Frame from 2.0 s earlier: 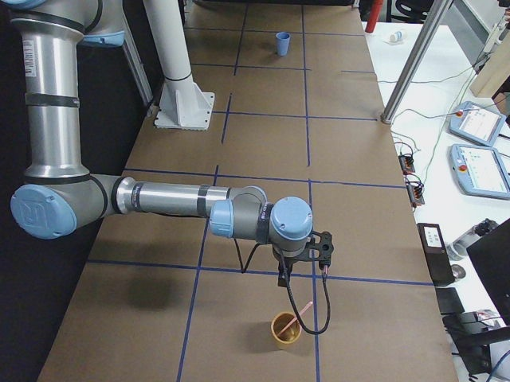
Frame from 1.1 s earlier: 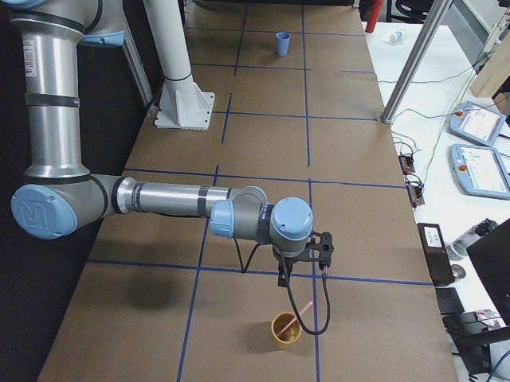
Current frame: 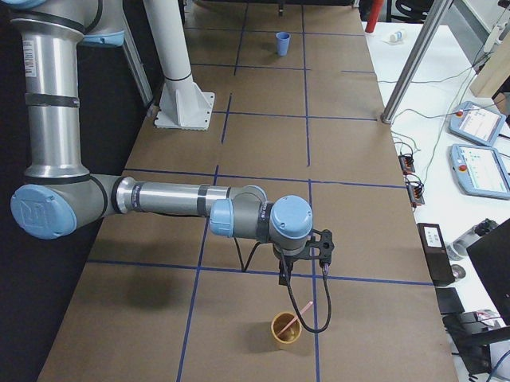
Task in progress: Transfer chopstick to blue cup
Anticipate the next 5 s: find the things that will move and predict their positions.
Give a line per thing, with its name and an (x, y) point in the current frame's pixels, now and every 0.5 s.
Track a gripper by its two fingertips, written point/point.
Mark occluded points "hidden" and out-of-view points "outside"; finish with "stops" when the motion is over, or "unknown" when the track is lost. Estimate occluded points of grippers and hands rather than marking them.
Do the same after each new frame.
blue cup: (283, 43) (283, 43) (283, 43) (283, 43) (283, 43) (283, 43) (284, 42) (282, 62) (281, 84) (280, 99) (280, 101)
robot's left gripper: (278, 13)/(278, 19) (276, 24)/(275, 30) (279, 29)/(278, 36) (279, 32)/(279, 39) (278, 37)/(277, 43) (278, 41)/(278, 44) (281, 39)/(281, 40) (284, 52)/(284, 52) (276, 85)/(276, 85) (275, 100)/(275, 100) (275, 101)/(275, 102)
robot's right gripper: (288, 247)/(285, 277) (289, 246)/(285, 276) (289, 247)/(285, 277) (289, 247)/(285, 277) (288, 247)/(285, 278) (289, 246)/(286, 276) (290, 245)/(287, 276) (291, 243)/(289, 274) (294, 238)/(292, 268) stops

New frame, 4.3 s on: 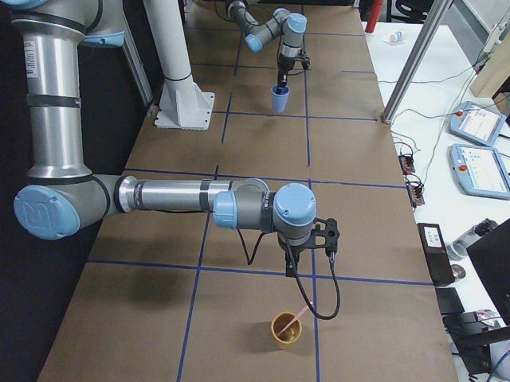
robot's left gripper: (275, 97)/(275, 98) (275, 101)/(275, 101) (275, 99)/(275, 103) (280, 86)/(283, 95) (284, 66)/(287, 73) (286, 54)/(289, 60) stops
robot's right gripper: (293, 239)/(292, 269) (294, 238)/(292, 268) (294, 238)/(292, 268) (294, 238)/(292, 268) (291, 246)/(288, 276) (293, 268)/(293, 300) (292, 281)/(292, 313) (298, 285)/(298, 317) (307, 297)/(307, 330) (307, 301)/(307, 333) (310, 310)/(310, 323)

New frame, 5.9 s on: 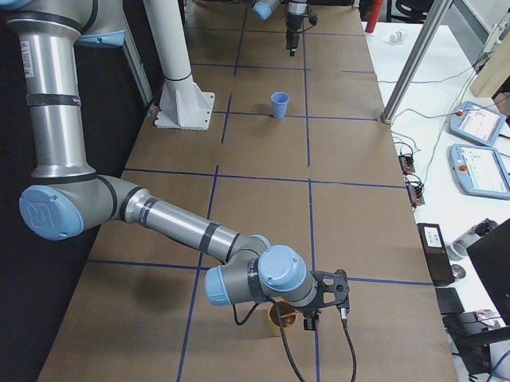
pink chopstick: (296, 313) (290, 308) (294, 283) (305, 247) (315, 208) (313, 158) (311, 108) (304, 81) (293, 71) (290, 71) (287, 77)
robot's left gripper: (285, 53)/(288, 59) (285, 53)/(288, 59) (285, 53)/(288, 59) (284, 52)/(287, 58) (287, 46)/(290, 52) (298, 29)/(297, 36) (304, 17)/(301, 24) (307, 9)/(304, 16) stops
robot's right gripper: (318, 307)/(318, 311) (310, 304)/(310, 307) (297, 291)/(297, 295) (302, 263)/(302, 267) (335, 199)/(335, 202) (342, 123)/(342, 125) (330, 87)/(330, 89) (316, 69)/(316, 71) (304, 59)/(304, 60) (298, 64)/(298, 65) (294, 70)/(294, 71)

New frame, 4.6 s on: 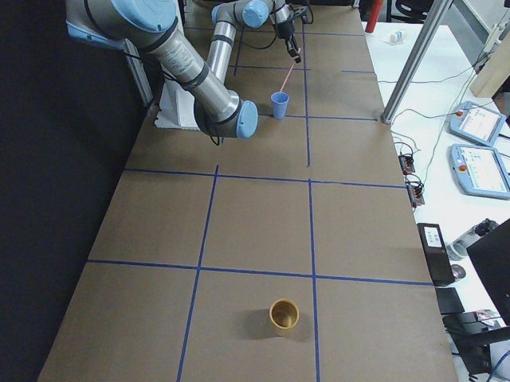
pink chopstick: (290, 72) (287, 78) (286, 87) (288, 96) hidden hidden hidden (288, 96) stops
robot's left gripper: (305, 9)/(302, 16) (304, 9)/(301, 16) (304, 9)/(301, 16) (304, 9)/(301, 16) (302, 7)/(300, 14) (295, 1)/(293, 7) (291, 1)/(289, 7) (290, 1)/(288, 7) (289, 1)/(288, 7) outside/(286, 5) outside/(282, 4)
robot's right gripper: (298, 65)/(298, 66) (293, 71)/(293, 72) (293, 66)/(294, 73) (297, 62)/(297, 73) (295, 92)/(298, 104) (304, 140)/(312, 158) (298, 202)/(307, 227) (284, 238)/(288, 266) (282, 249)/(282, 279) stops

